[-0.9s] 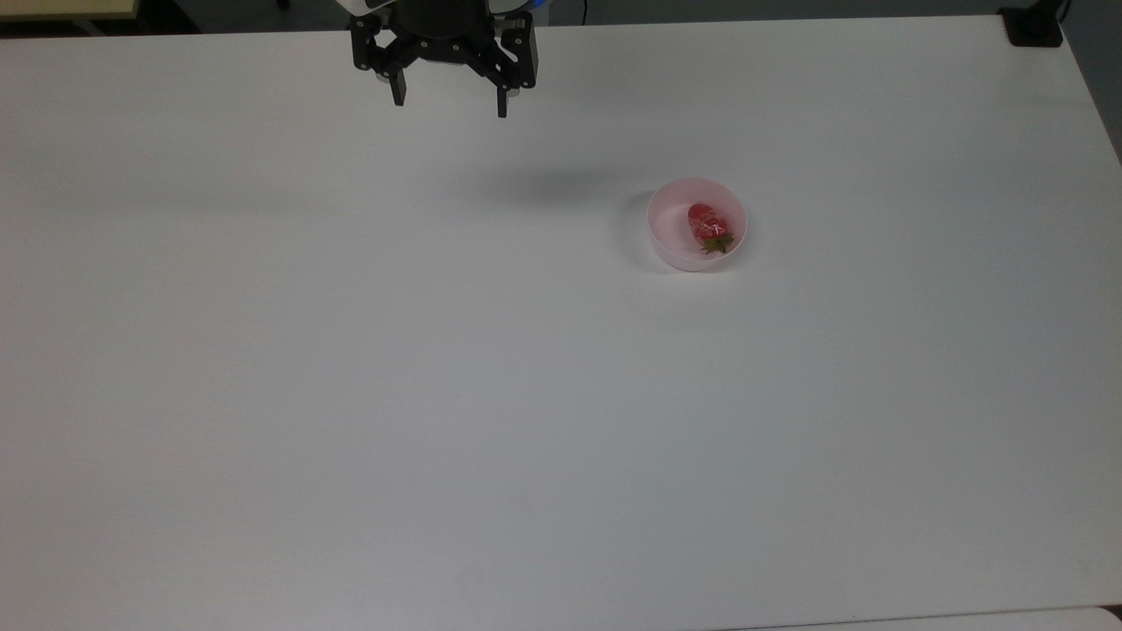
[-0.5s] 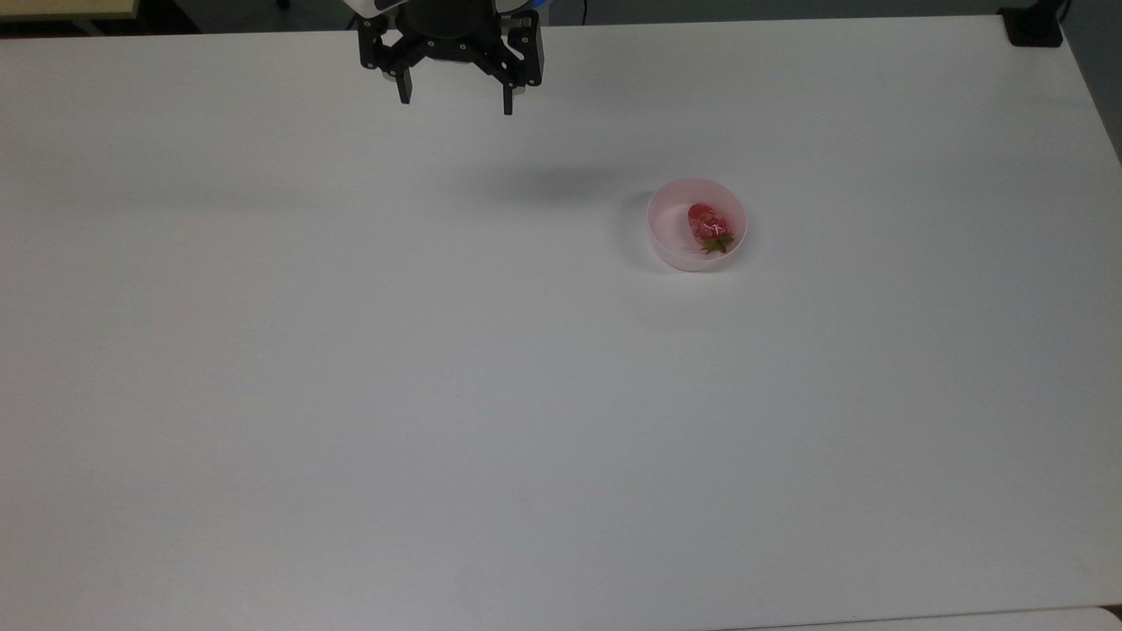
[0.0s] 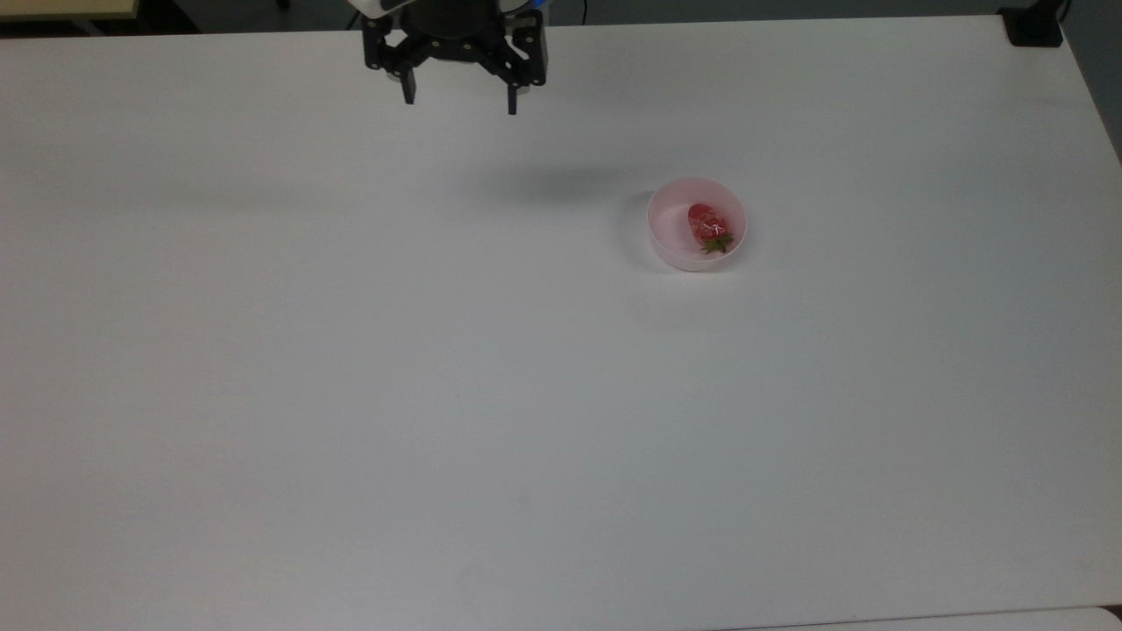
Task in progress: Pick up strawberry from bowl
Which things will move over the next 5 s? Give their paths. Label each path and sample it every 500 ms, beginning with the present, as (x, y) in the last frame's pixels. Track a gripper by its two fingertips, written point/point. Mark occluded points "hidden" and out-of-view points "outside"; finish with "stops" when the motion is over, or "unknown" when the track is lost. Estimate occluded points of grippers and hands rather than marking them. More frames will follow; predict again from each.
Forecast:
red strawberry: (710, 228) (710, 228) (710, 228) (710, 228) (698, 229) (706, 231) (713, 220) (626, 147) (420, 146) (437, 161) (445, 165)
gripper: (414, 95)/(507, 107) (553, 112)/(641, 108) (659, 183)/(734, 172) (687, 229)/(740, 219) (676, 248)/(726, 240) (692, 252)/(721, 246) (696, 246)/(727, 241) (597, 162)/(634, 158) (399, 157)/(433, 152) (422, 178)/(451, 173) (421, 179)/(466, 172)

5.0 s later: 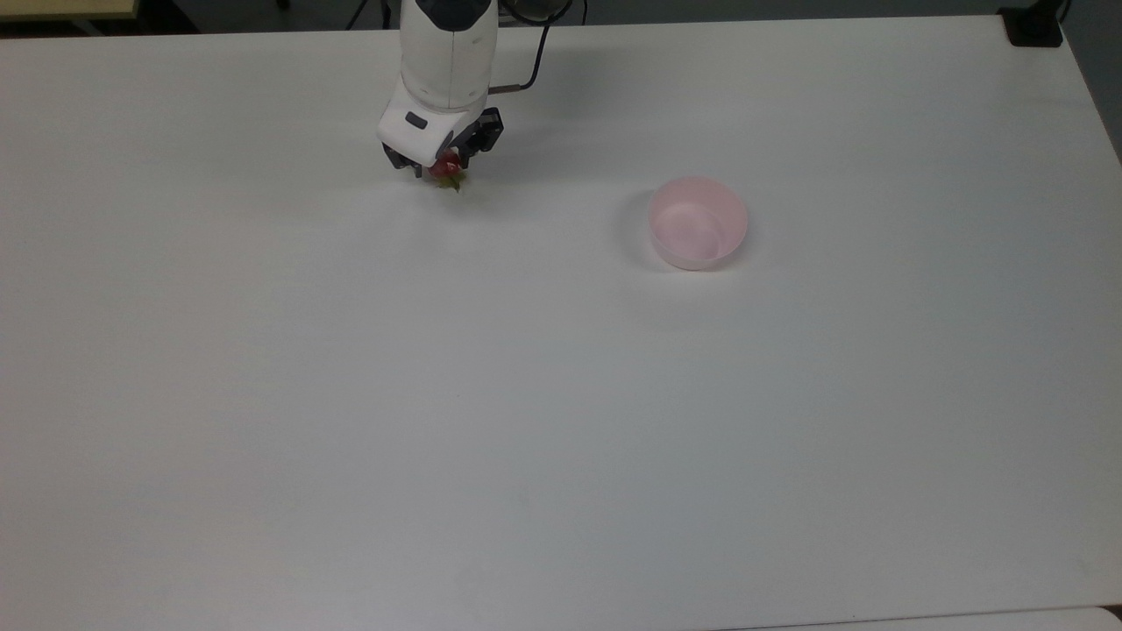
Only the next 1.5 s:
gripper: (422, 179)/(465, 172) (400, 137)/(479, 139) (385, 54)/(479, 57) unknown

